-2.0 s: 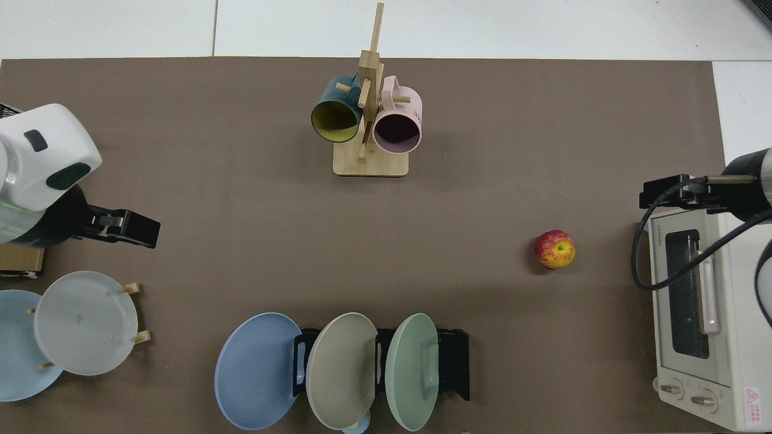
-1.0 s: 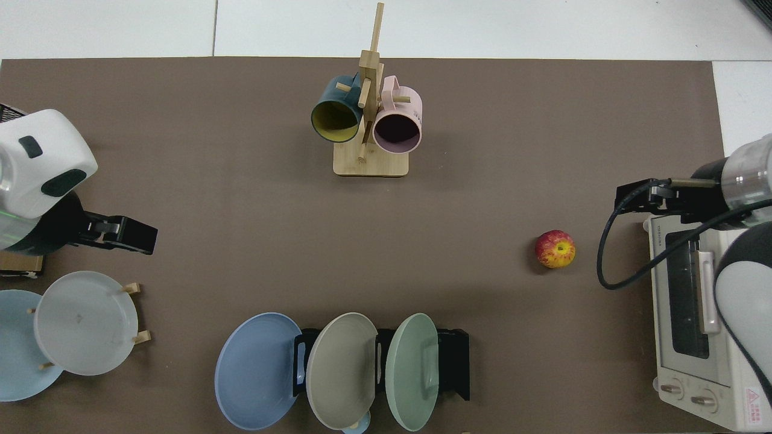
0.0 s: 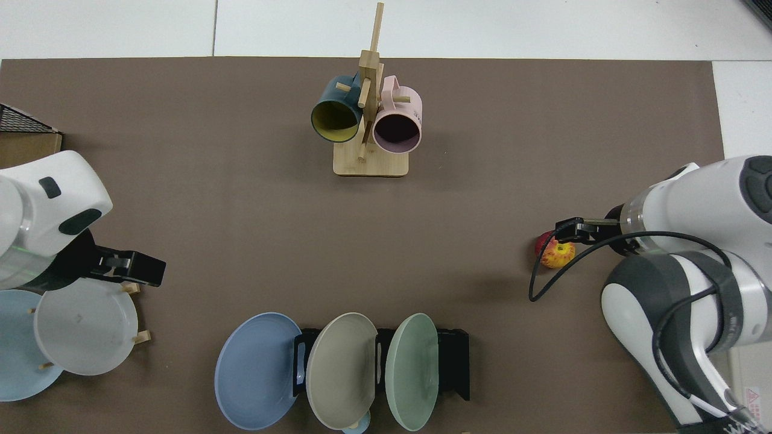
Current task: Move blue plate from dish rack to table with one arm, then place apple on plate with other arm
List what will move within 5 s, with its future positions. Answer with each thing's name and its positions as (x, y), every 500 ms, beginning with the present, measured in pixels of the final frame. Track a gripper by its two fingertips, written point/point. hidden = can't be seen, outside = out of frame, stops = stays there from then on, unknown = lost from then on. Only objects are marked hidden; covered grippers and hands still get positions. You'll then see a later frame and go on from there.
blue plate: (258, 370) (258, 370) (258, 370) (258, 370) (260, 370) (265, 371) (271, 372) (262, 365) (246, 349) (201, 301) (213, 275)
red and yellow apple: (555, 250) (555, 250) (555, 250) (555, 250) (555, 249) (558, 247) (575, 231) (598, 220) (609, 216) stops
robot's left gripper: (156, 278)/(88, 271) (202, 321)/(143, 315) (244, 358)/(193, 351) (253, 369)/(204, 362) (268, 379)/(220, 369) (283, 383)/(234, 375) (262, 380)/(250, 378) (244, 370)/(237, 368) (229, 356)/(221, 355) (178, 308)/(171, 307) (188, 283)/(182, 283)
robot's right gripper: (614, 245)/(563, 239) (594, 253)/(547, 247) (582, 247)/(538, 242) (575, 248)/(533, 245) (569, 251)/(535, 248) (570, 248)/(536, 245) (589, 231)/(552, 228) (614, 219)/(572, 216) (625, 216)/(581, 213) stops

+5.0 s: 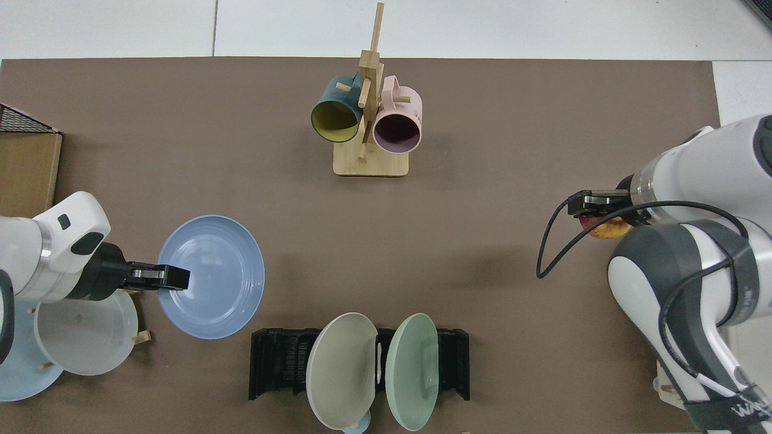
blue plate: (211, 276) (248, 242) (271, 239) (311, 240) (329, 240) (348, 242) (364, 244) stops
red and yellow apple: (607, 216) (601, 217) (600, 218) (598, 219) (597, 222) (596, 224) (593, 225) (570, 230) (523, 238) (468, 246) (408, 246)
robot's left gripper: (186, 284)/(180, 284) (228, 250)/(224, 250) (251, 247)/(248, 248) (293, 249)/(289, 250) (311, 250)/(307, 251) (326, 252)/(319, 254) (333, 253)/(313, 258) (326, 249)/(294, 255) (278, 235)/(236, 237) (212, 231)/(158, 225) (172, 235)/(109, 228)
robot's right gripper: (622, 217)/(578, 213) (618, 218)/(574, 214) (617, 218)/(574, 215) (617, 220)/(573, 216) (615, 222)/(572, 218) (613, 225)/(570, 221) (613, 226)/(570, 222) (584, 229)/(542, 224) (538, 240)/(497, 233) (484, 254)/(444, 245) (428, 254)/(391, 243)

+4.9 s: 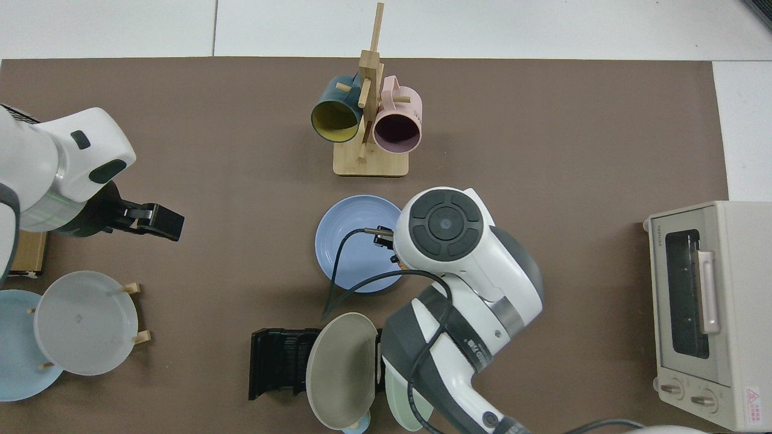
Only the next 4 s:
red and yellow apple: (411, 247) (379, 241) hidden hidden hidden hidden (368, 240) stops
robot's left gripper: (176, 234)/(113, 227) (151, 249)/(85, 238) (146, 248)/(79, 238) (137, 246)/(70, 239) (134, 242)/(68, 235) (132, 242)/(66, 234) (132, 242)/(65, 234) (129, 242)/(62, 234) (122, 241)/(55, 234)
robot's right gripper: (436, 255)/(398, 245) (396, 243)/(362, 232) (384, 241)/(352, 231) (381, 244)/(349, 235) (393, 241)/(352, 229) (427, 220)/(382, 210) (522, 184)/(469, 187) (626, 194)/(568, 202) (681, 211)/(621, 217)

